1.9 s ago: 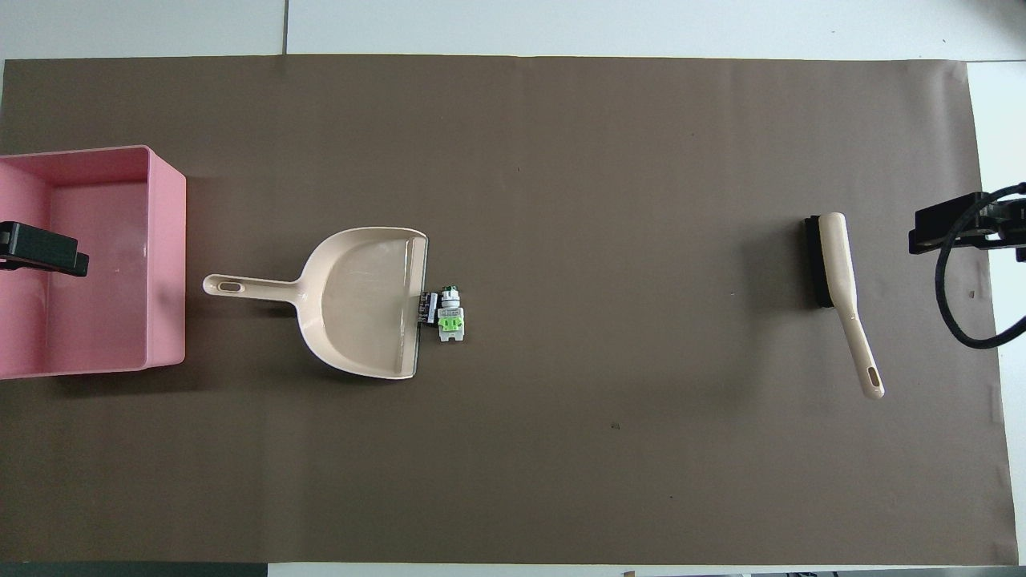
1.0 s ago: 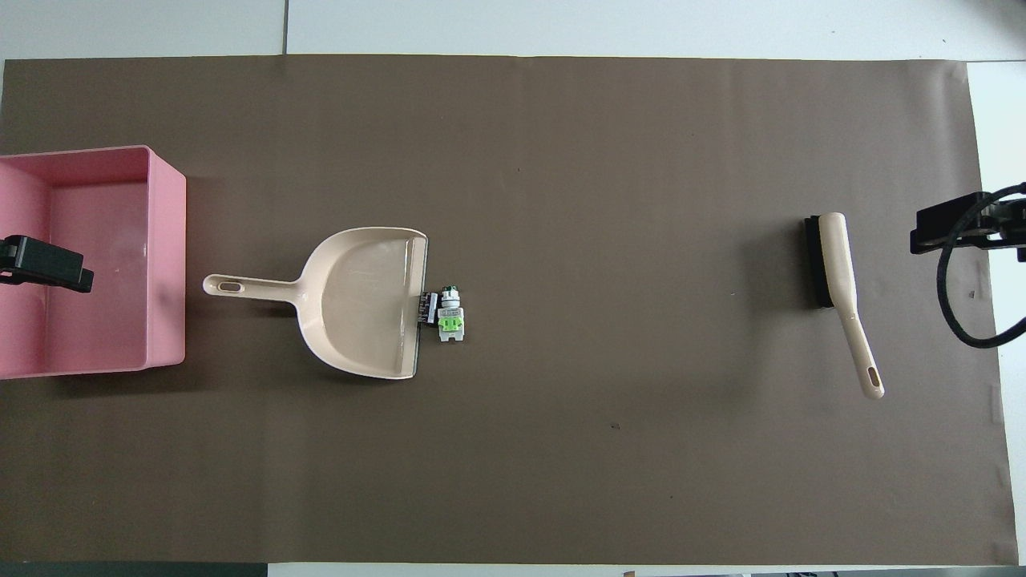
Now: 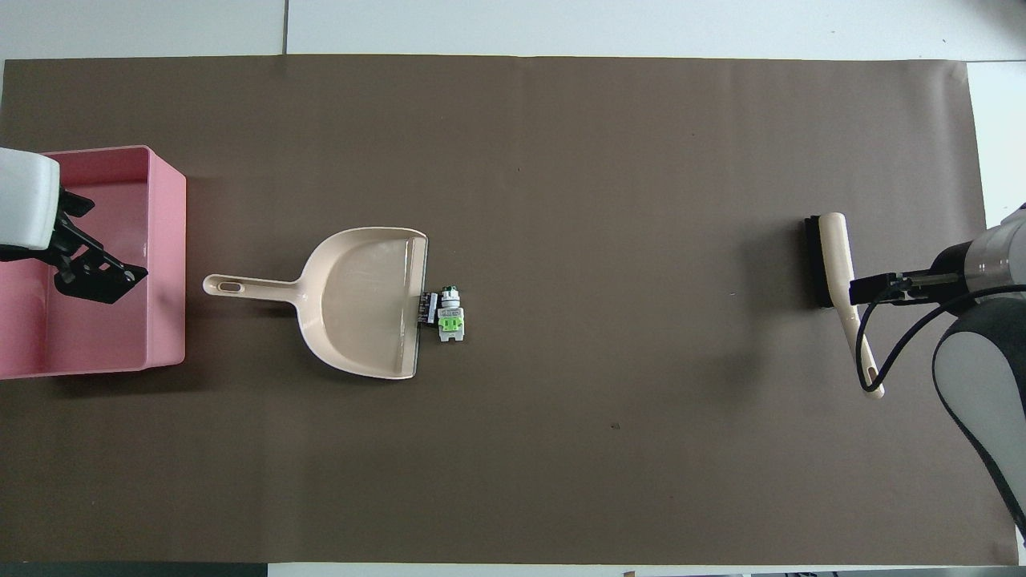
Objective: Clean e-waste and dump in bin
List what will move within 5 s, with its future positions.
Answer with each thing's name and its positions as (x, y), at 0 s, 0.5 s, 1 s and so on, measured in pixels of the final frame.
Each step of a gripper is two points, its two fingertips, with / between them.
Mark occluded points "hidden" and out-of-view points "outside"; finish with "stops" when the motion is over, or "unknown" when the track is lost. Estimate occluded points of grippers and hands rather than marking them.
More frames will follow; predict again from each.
beige hand brush with black bristles: (842, 293) (842, 293) (842, 293) (842, 293) (837, 292) (812, 278) (691, 287) (587, 309) (557, 306) (518, 313) (483, 327)
robot's left gripper: (132, 273)/(84, 210) (204, 297)/(189, 232) (267, 329)/(280, 270) (244, 317)/(257, 257) (257, 312)/(263, 252) (270, 319)/(272, 265) (266, 310)/(269, 269) (270, 298)/(271, 278) (248, 291)/(250, 271) (257, 302)/(261, 281) (262, 308)/(265, 287)
robot's right gripper: (928, 292)/(855, 295) (906, 323)/(844, 327) (886, 334)/(827, 337) (873, 337)/(828, 339) (855, 336)/(839, 337) (830, 323)/(814, 323) (704, 337)/(686, 337) (595, 359)/(578, 360) (570, 355)/(552, 356) (535, 365)/(518, 366) (498, 372)/(482, 375)

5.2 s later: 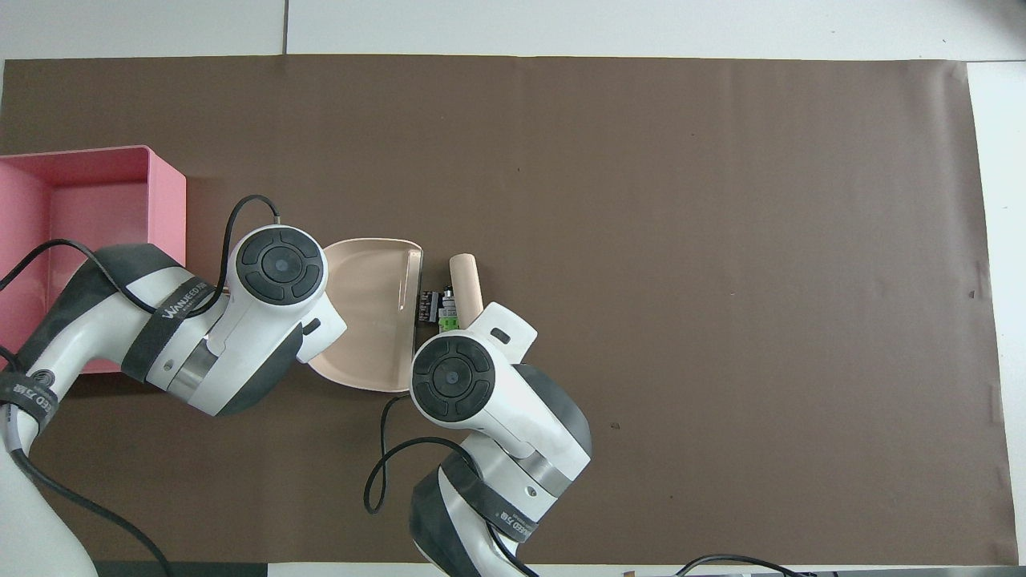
beige dustpan: (345, 309) (345, 311) (345, 302) (342, 297) (315, 297) (169, 270) (33, 252) (15, 252) (18, 243) stops
beige hand brush with black bristles: (471, 333) (388, 353) (371, 358) (377, 368) (510, 329) (719, 268) (822, 272) (845, 281) (851, 289) stops
grey and green push-button switch: (447, 317) (341, 321) (336, 319) (335, 316) (309, 314) (163, 294) (26, 284) hidden (22, 258) (87, 237) (131, 220)
small black electronic component: (428, 306) (333, 284) (333, 279) (330, 276) (304, 273) (159, 245) (16, 232) hidden (0, 210) hidden hidden
robot's left gripper: (263, 309)/(265, 289) (263, 312)/(266, 292) (270, 304)/(271, 285) (265, 304)/(266, 284) (239, 303)/(240, 282) (69, 280)/(69, 256) outside outside outside outside outside
robot's right gripper: (488, 380)/(472, 382) (405, 399)/(388, 403) (382, 402)/(364, 405) (394, 416)/(375, 421) (530, 385)/(508, 387) (743, 326)/(722, 327) (849, 318)/(830, 319) (873, 324)/(856, 326) (877, 332)/(860, 333) (870, 335)/(854, 336) (874, 335)/(845, 337)

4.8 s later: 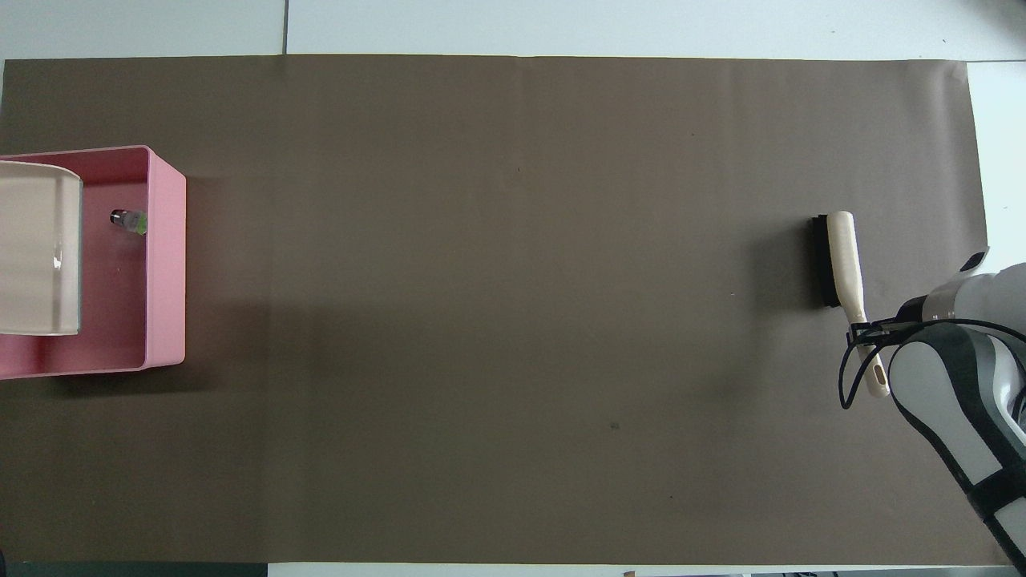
beige dustpan: (6, 247) (22, 239) (183, 270) (297, 293) (319, 303) (329, 309) stops
robot's left gripper: outside outside (105, 281)/(107, 257) (212, 300)/(214, 279) (237, 305)/(238, 284) (251, 311)/(253, 290) (249, 314)/(251, 286) (218, 354)/(185, 300) (201, 339)/(140, 309) (127, 279)/(50, 275) (30, 241)/outside
robot's right gripper: (868, 336)/(852, 337) (887, 330)/(835, 334) (874, 298)/(810, 302) (861, 268)/(789, 270) outside/(934, 249) outside/(965, 252) outside/(972, 255) outside/(976, 256) outside/(970, 258) outside/(959, 257) outside/(961, 251)

